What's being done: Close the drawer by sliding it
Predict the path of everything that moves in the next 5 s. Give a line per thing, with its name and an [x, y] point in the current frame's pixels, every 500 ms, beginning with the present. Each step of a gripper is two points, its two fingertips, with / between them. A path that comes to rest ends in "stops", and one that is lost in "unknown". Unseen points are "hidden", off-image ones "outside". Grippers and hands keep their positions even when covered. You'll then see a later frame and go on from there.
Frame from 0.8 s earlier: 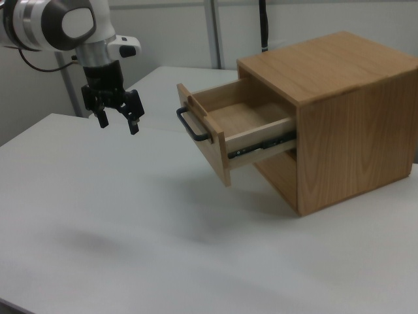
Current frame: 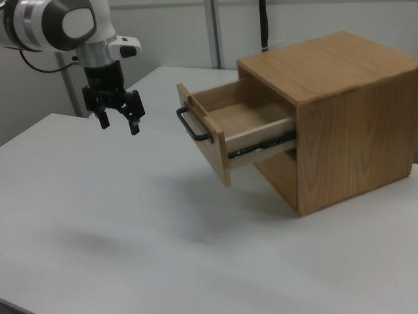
wooden drawer with black handle: [240, 124] [240, 124] [240, 124] [240, 124] [243, 123] [246, 123] [267, 114] [280, 109] [289, 106] [297, 103] [297, 103]
gripper: [137, 134]/[109, 129] [129, 138]/[120, 136] [127, 141]/[126, 141] [143, 146]/[143, 146] [171, 145]/[171, 145] [189, 143]/[189, 143] [220, 139]/[220, 138] [251, 121]/[251, 121] [261, 115]/[261, 114] [262, 115]/[262, 114] [234, 129]/[233, 129]

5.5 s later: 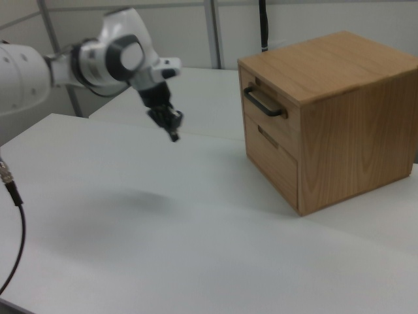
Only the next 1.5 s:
gripper: [177, 141]/[177, 141] [135, 134]/[135, 134] [122, 133]/[118, 132] [133, 130]/[106, 125]

